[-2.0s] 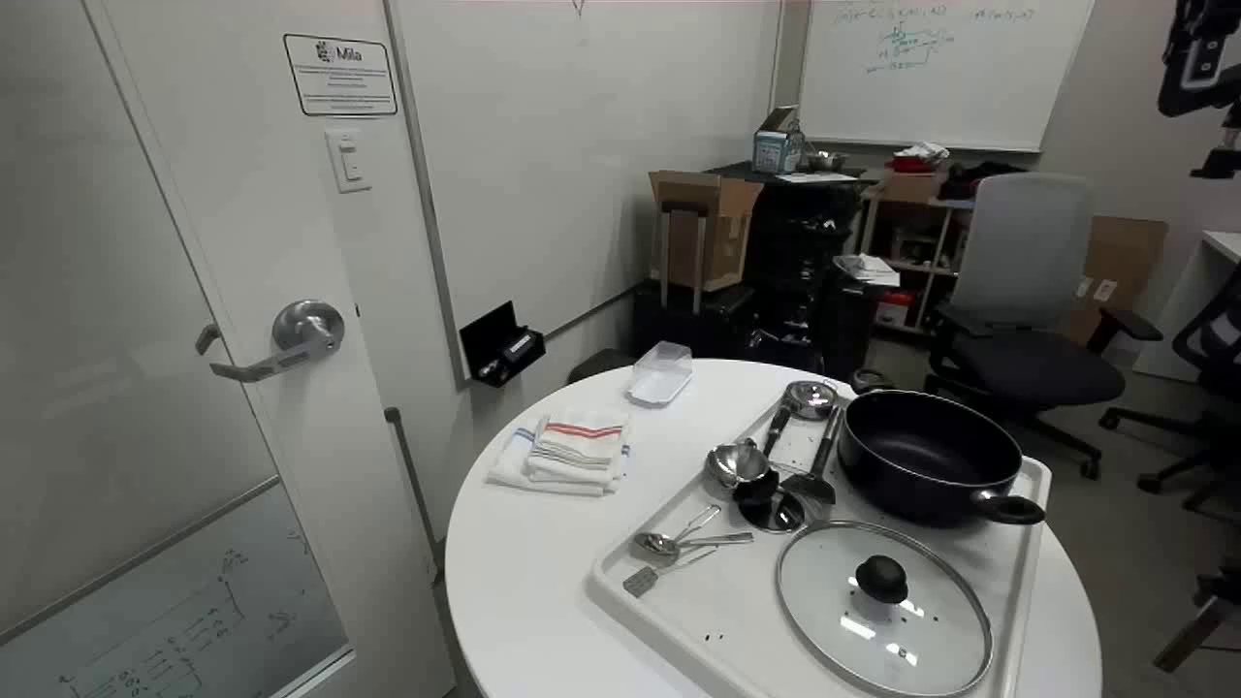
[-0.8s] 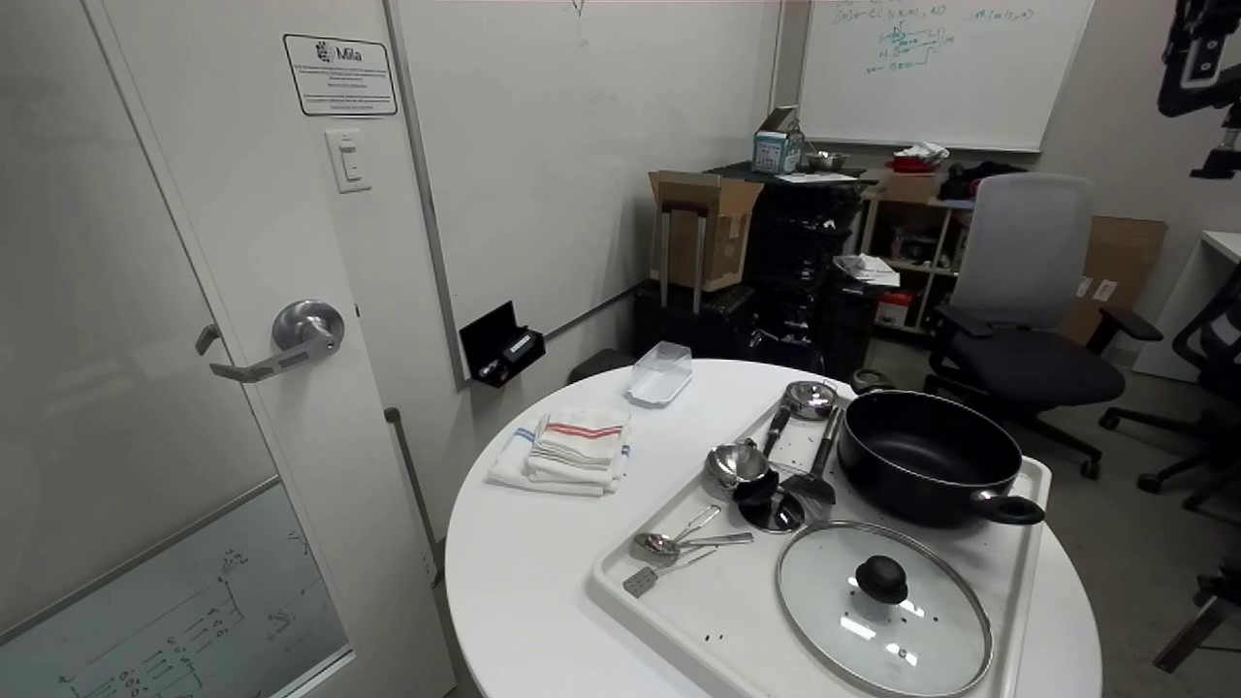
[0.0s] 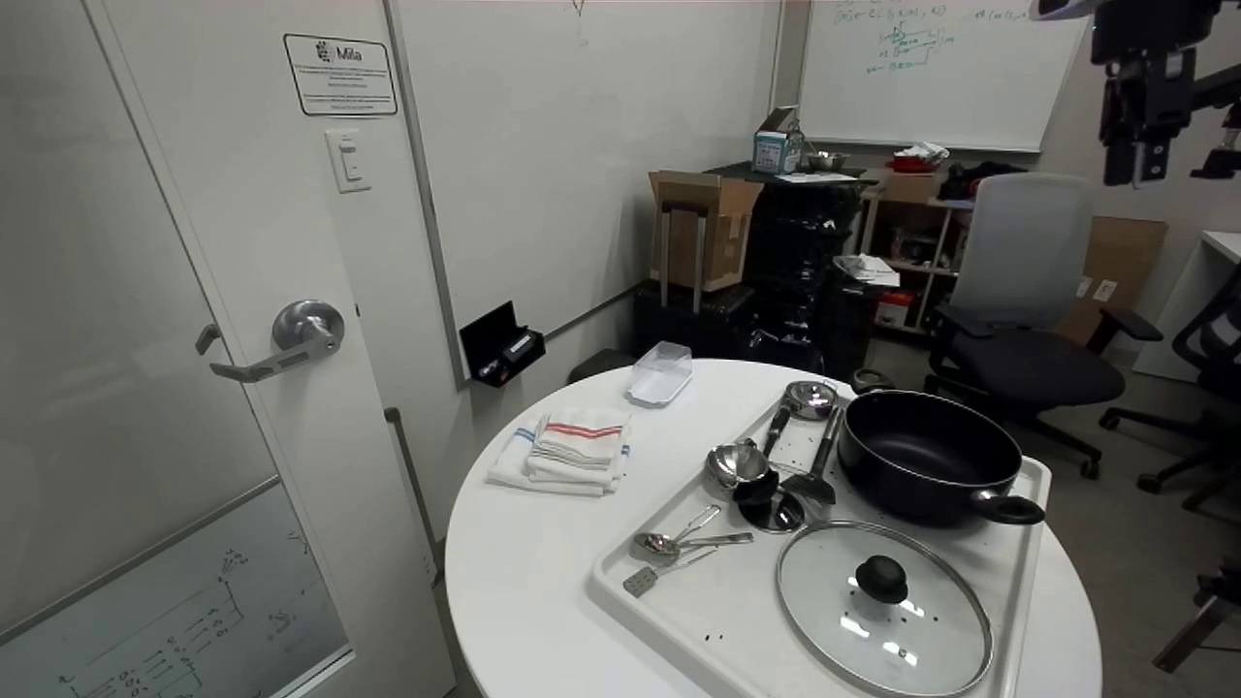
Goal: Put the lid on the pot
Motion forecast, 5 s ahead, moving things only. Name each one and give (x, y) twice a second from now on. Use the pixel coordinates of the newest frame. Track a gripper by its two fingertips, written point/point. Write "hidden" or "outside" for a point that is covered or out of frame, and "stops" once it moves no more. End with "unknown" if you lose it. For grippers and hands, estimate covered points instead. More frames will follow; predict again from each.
gripper: (1117, 185)/(1144, 190) (1037, 277)/(1068, 302) (974, 368)/(1006, 407) (946, 443)/(983, 493) (920, 488)/(957, 544) (900, 520)/(936, 579) (877, 544)/(912, 605) (864, 556)/(893, 608) (860, 558)/(877, 591) (858, 561)/(876, 595) (856, 543)/(875, 577)

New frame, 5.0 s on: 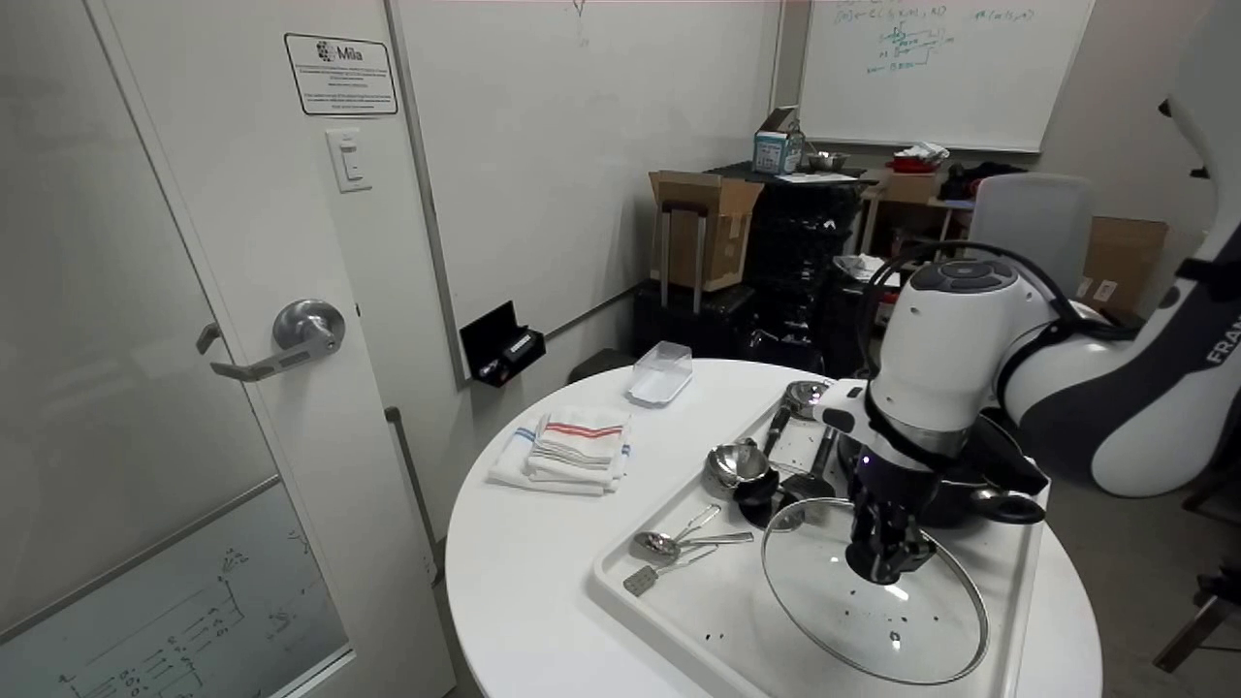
glass lid with black knob: (875, 588) (879, 532) (882, 476) (888, 424) (909, 407) (921, 407) (931, 407) (937, 414) (937, 426) stops
gripper: (856, 543)/(875, 577) (858, 490)/(872, 520) (863, 428)/(867, 451) (882, 388)/(881, 407) (905, 374)/(899, 391) (918, 378)/(911, 394) (928, 374)/(923, 390) (933, 383)/(930, 399) (930, 396)/(928, 412) stops

